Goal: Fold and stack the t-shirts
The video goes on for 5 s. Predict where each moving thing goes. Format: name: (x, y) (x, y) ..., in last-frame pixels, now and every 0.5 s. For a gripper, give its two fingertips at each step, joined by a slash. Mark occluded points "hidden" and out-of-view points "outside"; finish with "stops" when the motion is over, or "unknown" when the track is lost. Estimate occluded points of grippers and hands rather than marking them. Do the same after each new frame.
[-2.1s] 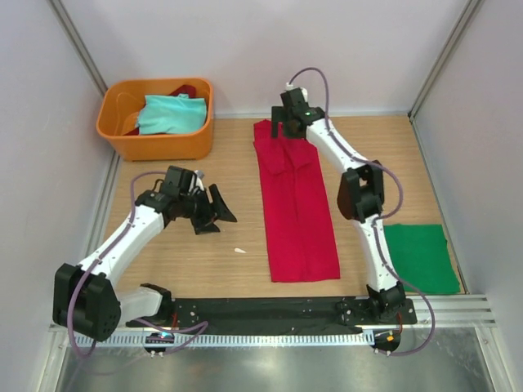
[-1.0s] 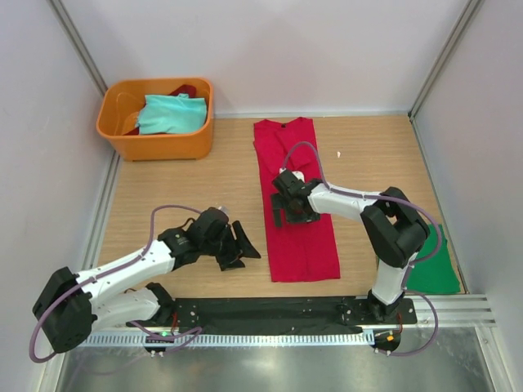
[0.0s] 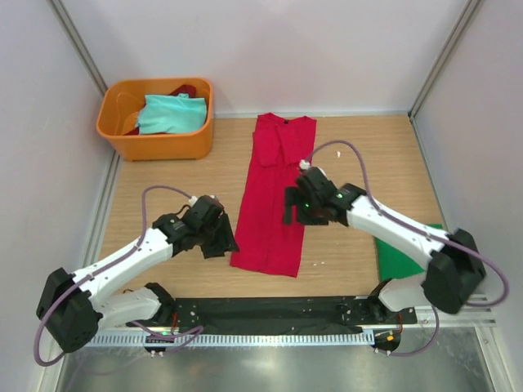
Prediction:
red t-shirt: (275, 197) (275, 197) (275, 197) (275, 197) (277, 198) (280, 205) (280, 185) (279, 174) stops
robot's left gripper: (225, 253)/(238, 249) (220, 259)/(233, 256) (224, 262)/(235, 259) (229, 264)/(236, 261) (234, 267)/(234, 267) (248, 278)/(248, 278) (254, 197)/(254, 197) (253, 179)/(253, 179) (251, 181)/(255, 178) (258, 187)/(262, 185) (271, 193)/(274, 192)
robot's right gripper: (283, 223)/(306, 223) (295, 270)/(309, 273) (291, 270)/(303, 274) (291, 272)/(299, 275) (304, 275)/(304, 275) (315, 282)/(315, 282) (312, 205)/(312, 205) (308, 178)/(308, 178) (307, 177)/(311, 179) (297, 182)/(305, 184) (289, 184)/(293, 185)

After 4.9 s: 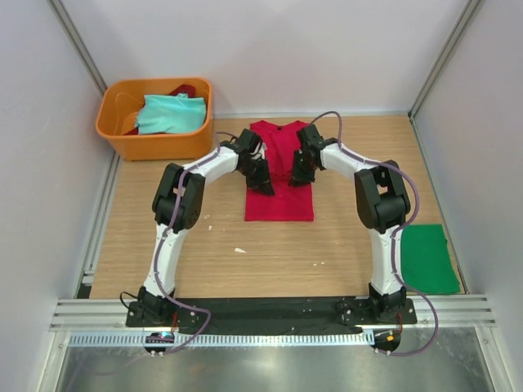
robot's left gripper: (271, 194)/(274, 194) (264, 172)/(268, 170) (265, 189)/(269, 188) (257, 212)/(260, 212) (256, 218)/(259, 218) (246, 214)/(255, 213) (239, 221)/(247, 216) (241, 225)/(246, 215) (242, 222)/(245, 213) (241, 225)/(245, 213) (240, 227)/(244, 215)
robot's right gripper: (289, 185)/(294, 186) (297, 156)/(302, 157) (296, 187)/(297, 187) (291, 216)/(291, 216) (308, 224)/(308, 224) (320, 207)/(335, 213) (308, 225)/(316, 232) (306, 218)/(314, 229) (305, 217)/(312, 227) (306, 217)/(312, 227) (306, 221)/(308, 225)

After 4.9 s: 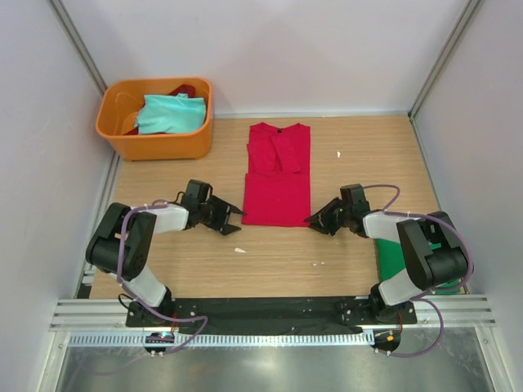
red t-shirt: (278, 176) (278, 176) (278, 179) (279, 194) (279, 227) (283, 233) (277, 213) (278, 206) (279, 197) stops
robot's left gripper: (240, 227)/(244, 215) (243, 226)/(246, 216) (244, 221)/(244, 221) (244, 245)/(244, 245) (249, 279)/(249, 279) (249, 272)/(249, 272) (239, 204)/(239, 204) (252, 174)/(252, 174) (254, 163)/(256, 162) (248, 154)/(256, 151) (252, 158)/(261, 157)
robot's right gripper: (306, 221)/(308, 225) (306, 221)/(308, 225) (306, 224)/(307, 224) (314, 246)/(314, 246) (324, 276)/(324, 277) (329, 286)/(330, 286) (313, 220)/(313, 220) (312, 193)/(313, 193) (313, 179)/(316, 181) (317, 159)/(324, 166) (309, 170)/(319, 175)

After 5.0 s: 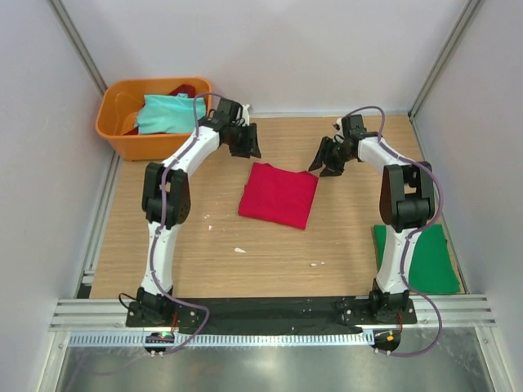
red t-shirt: (279, 196) (279, 196) (279, 196) (279, 196) (282, 191) (287, 185) (291, 185) stops
robot's left gripper: (252, 157)/(261, 156) (250, 165)/(259, 164) (256, 165)/(260, 165) (258, 166)/(258, 166) (263, 149)/(263, 149) (264, 157)/(269, 157) (255, 139)/(265, 139) (251, 178)/(260, 178) (283, 213)/(292, 223) (292, 226)/(304, 218) (294, 223)/(298, 207)
robot's right gripper: (310, 170)/(320, 175) (309, 176)/(318, 179) (310, 175)/(316, 177) (313, 177)/(313, 177) (316, 169)/(316, 169) (328, 174)/(328, 174) (331, 174)/(345, 180) (322, 177)/(334, 183) (333, 182)/(346, 189) (342, 183)/(356, 192) (342, 188)/(357, 197)

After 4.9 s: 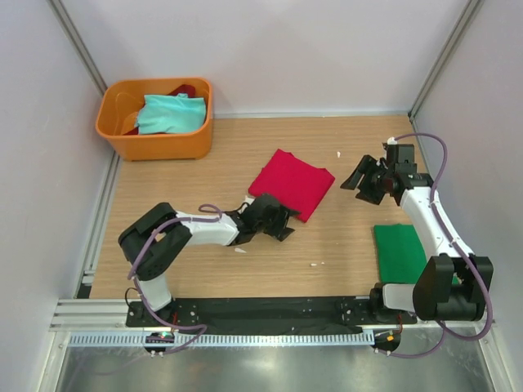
red t-shirt: (292, 185) (292, 185) (292, 185) (291, 181) (291, 175) (291, 172) (292, 171) (292, 171) (298, 185) (335, 195) (377, 204)
robot's left gripper: (293, 228)/(299, 212) (295, 220)/(299, 207) (300, 216)/(301, 210) (300, 207)/(300, 207) (301, 195)/(301, 195) (301, 186)/(301, 186) (301, 183)/(301, 183) (300, 187)/(300, 183) (279, 212)/(282, 207) (263, 233)/(266, 232) (260, 241)/(263, 241)
robot's right gripper: (343, 186)/(356, 195) (337, 187)/(358, 201) (330, 195)/(346, 210) (326, 194)/(334, 204) (321, 180)/(329, 196) (318, 176)/(325, 193) (320, 173)/(325, 188) (322, 178)/(322, 178) (331, 177)/(331, 177) (369, 178)/(369, 179) (408, 178)/(408, 178)

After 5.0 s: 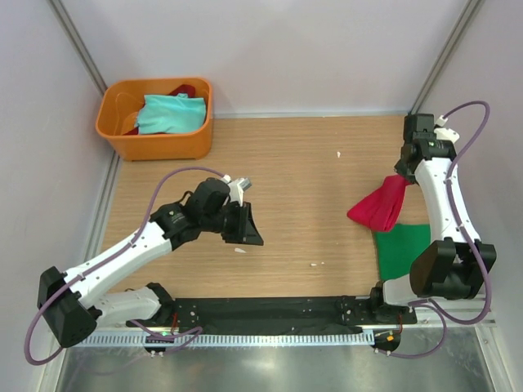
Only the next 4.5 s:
red t-shirt: (381, 205) (397, 202) (407, 207) (412, 213) (413, 219) (412, 223) (410, 235) (412, 244) (417, 253) (419, 256)
robot's right gripper: (409, 178)/(409, 179) (427, 179)/(427, 179) (437, 185)/(437, 185) (445, 196)/(446, 196) (444, 200)/(445, 201) (445, 209)/(445, 209) (443, 226)/(443, 226) (446, 248)/(447, 248) (451, 252)/(464, 272) (430, 234)/(446, 264)

